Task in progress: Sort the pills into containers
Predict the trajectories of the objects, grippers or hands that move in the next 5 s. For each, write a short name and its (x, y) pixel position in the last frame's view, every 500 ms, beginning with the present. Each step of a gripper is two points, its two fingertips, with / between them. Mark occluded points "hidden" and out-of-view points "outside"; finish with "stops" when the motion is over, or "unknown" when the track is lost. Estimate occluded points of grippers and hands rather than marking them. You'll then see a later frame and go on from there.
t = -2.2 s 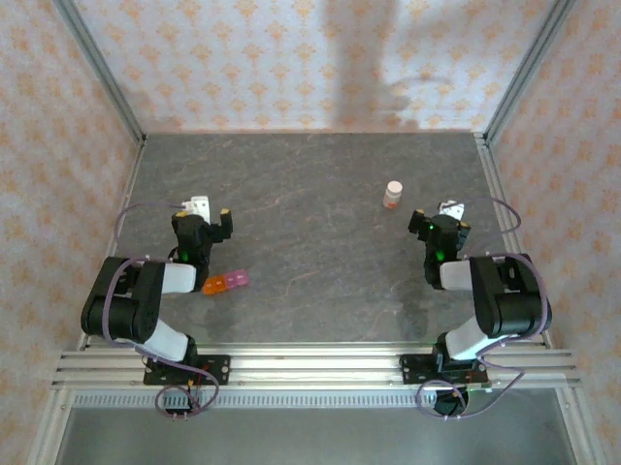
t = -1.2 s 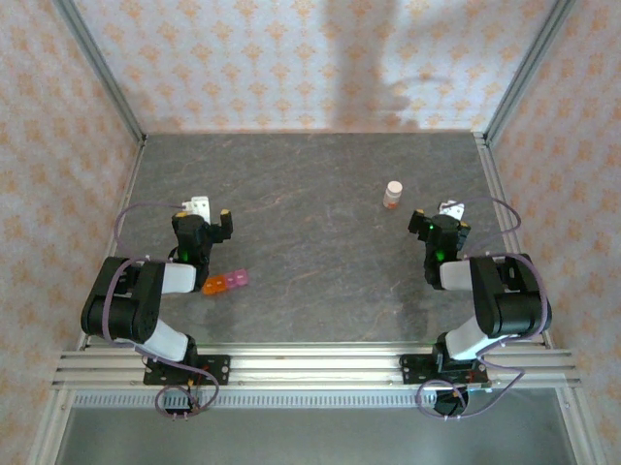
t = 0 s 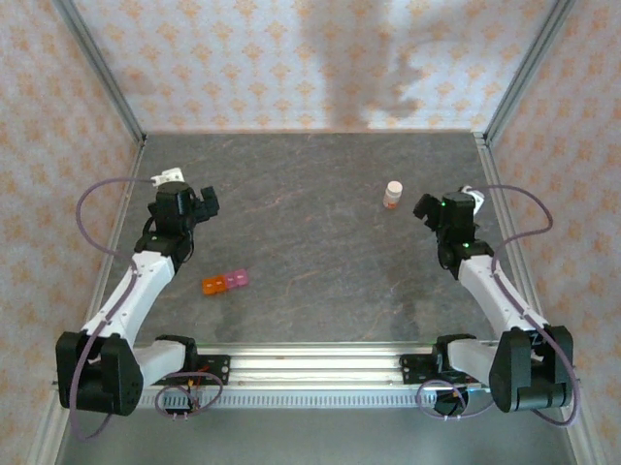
orange and pink pill organizer: (225, 282) (225, 282) (225, 282) (228, 281) (244, 279) (278, 272) (301, 266) (303, 264) (299, 266) (288, 270) (288, 270)
robot's left gripper: (168, 202)/(204, 192) (177, 252)/(209, 235) (192, 284)/(222, 266) (204, 283)/(232, 266) (222, 280)/(247, 262) (243, 272)/(271, 257) (284, 246)/(312, 234) (242, 221)/(272, 207) (228, 221)/(258, 207) (215, 219)/(244, 203) (207, 219)/(234, 201)
robot's right gripper: (429, 202)/(458, 221) (376, 212)/(408, 220) (384, 208)/(418, 218) (373, 214)/(406, 223) (369, 218)/(400, 227) (367, 219)/(398, 228) (364, 231)/(392, 237) (325, 254)/(353, 256) (299, 256)/(327, 257) (287, 274)/(313, 272) (290, 270)/(311, 251)

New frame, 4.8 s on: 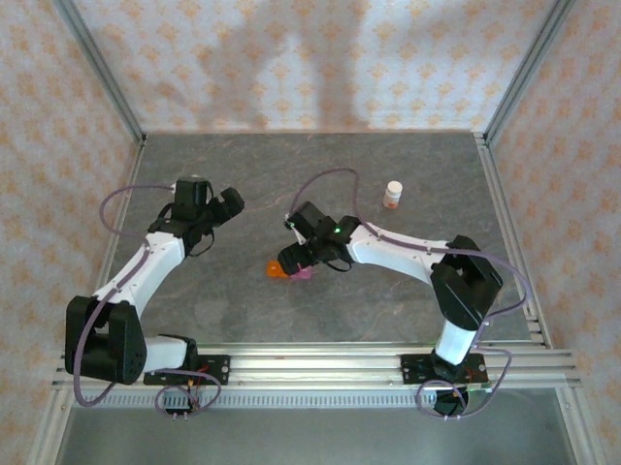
orange and pink pill organizer: (288, 270) (288, 270) (288, 270) (288, 261) (290, 257) (290, 255) (291, 245) (296, 235) (294, 232) stops
robot's left gripper: (207, 218)/(235, 200) (208, 220)/(235, 202) (210, 222)/(237, 204) (212, 221)/(238, 203) (212, 222)/(238, 204) (213, 224)/(238, 204) (231, 239)/(252, 217) (263, 227)/(278, 207) (273, 222)/(285, 201) (276, 219)/(287, 198) (278, 219)/(288, 198)
robot's right gripper: (287, 263)/(313, 249) (292, 278)/(310, 257) (293, 281)/(308, 262) (296, 274)/(305, 264) (295, 271)/(309, 260) (298, 266)/(307, 259) (296, 256)/(305, 250) (301, 250)/(311, 245) (296, 247)/(307, 243) stops

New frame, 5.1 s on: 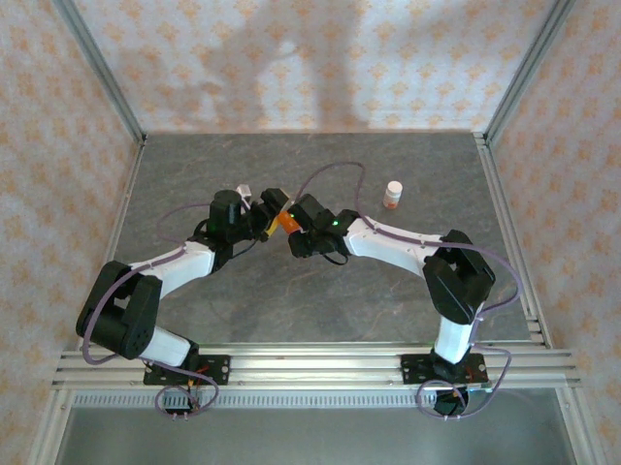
robot's left gripper: (278, 220)/(289, 198) (280, 218)/(291, 197) (280, 218)/(291, 197) (281, 211)/(289, 189) (276, 224)/(289, 201) (277, 224)/(291, 202) (278, 221)/(292, 199) (280, 219)/(292, 196) (287, 205)/(295, 180) (258, 212)/(272, 187) (247, 222)/(265, 198)
robot's right gripper: (297, 245)/(308, 242) (297, 245)/(308, 241) (297, 245)/(308, 241) (299, 247)/(310, 243) (300, 246)/(310, 242) (299, 246)/(310, 242) (297, 248)/(308, 244) (297, 249)/(307, 245) (297, 252)/(308, 249) (307, 260)/(316, 255) (312, 265)/(326, 254)

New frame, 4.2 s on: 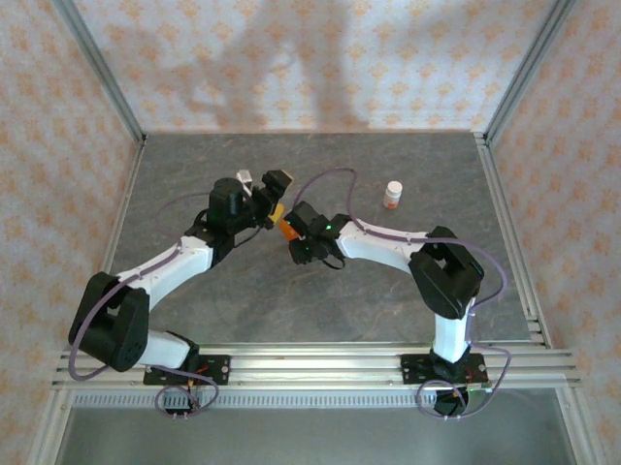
orange and pink pill organizer: (295, 237) (300, 238) (305, 239) stops
robot's left gripper: (283, 204)/(291, 179) (248, 219)/(265, 194) (247, 222)/(265, 199) (246, 221)/(269, 201) (248, 223)/(280, 217) (256, 236)/(289, 243) (259, 245)/(290, 254) (263, 242)/(294, 251) (263, 230)/(294, 238) (258, 223)/(289, 231) (260, 223)/(291, 229)
robot's right gripper: (299, 253)/(309, 249) (309, 262)/(318, 255) (319, 260)/(334, 249) (341, 241)/(359, 234) (321, 232)/(342, 230) (319, 236)/(340, 234) stops

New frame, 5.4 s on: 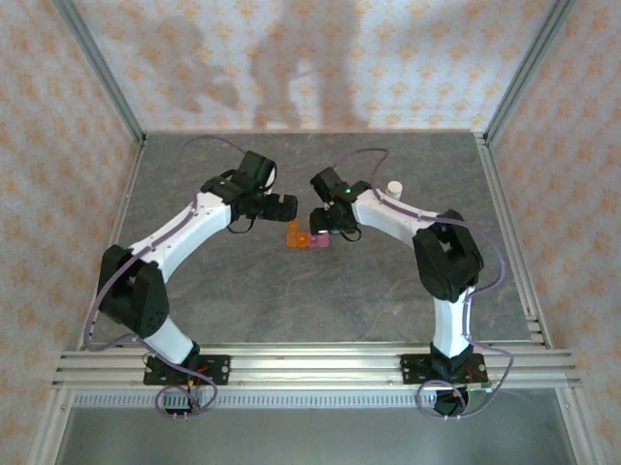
white pill bottle: (393, 195) (393, 195) (393, 195) (393, 195) (389, 193) (372, 185) (325, 176) (310, 189) (300, 198) stops
robot's left gripper: (256, 205)/(289, 209) (240, 208)/(275, 207) (219, 214)/(254, 208) (224, 208)/(259, 203) (227, 209)/(261, 204) (237, 209)/(270, 209) (247, 189)/(279, 197) (275, 194)/(301, 213) (284, 193)/(304, 210) (286, 195)/(304, 210) (289, 198)/(303, 210)
robot's right gripper: (318, 229)/(339, 227) (370, 170)/(401, 175) (386, 166)/(412, 172) (384, 187)/(407, 191) (387, 192)/(399, 194) (369, 182)/(381, 184) (322, 171)/(334, 173) (306, 184)/(317, 185) (298, 195)/(309, 196) (292, 197)/(303, 198) (292, 199)/(302, 200)

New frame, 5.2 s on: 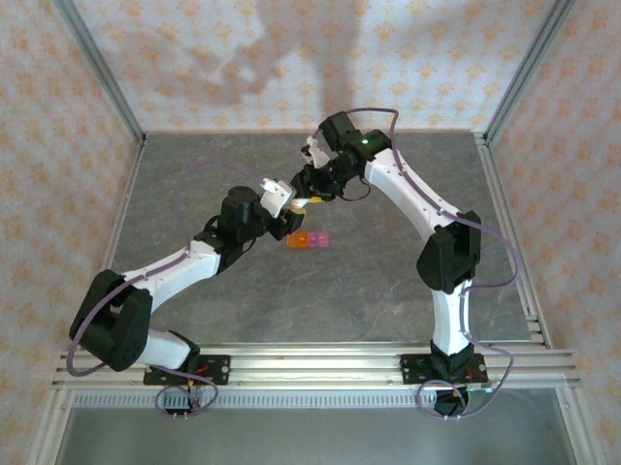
white pill bottle: (299, 201) (299, 202) (299, 201) (295, 195) (291, 190) (290, 188) stops
robot's left gripper: (289, 198)/(303, 210) (292, 199)/(302, 208) (293, 198)/(303, 207) (293, 198)/(303, 207) (282, 192)/(293, 199) (291, 194)/(300, 201) (292, 192)/(301, 199) stops
robot's right gripper: (292, 199)/(302, 200) (291, 199)/(302, 200) (291, 197)/(305, 199) (295, 188)/(312, 192) (322, 183)/(340, 191) (306, 171)/(323, 180) (293, 173)/(309, 181) (290, 173)/(300, 178) (293, 177)/(301, 178) (308, 170)/(326, 177) (300, 164)/(320, 175)

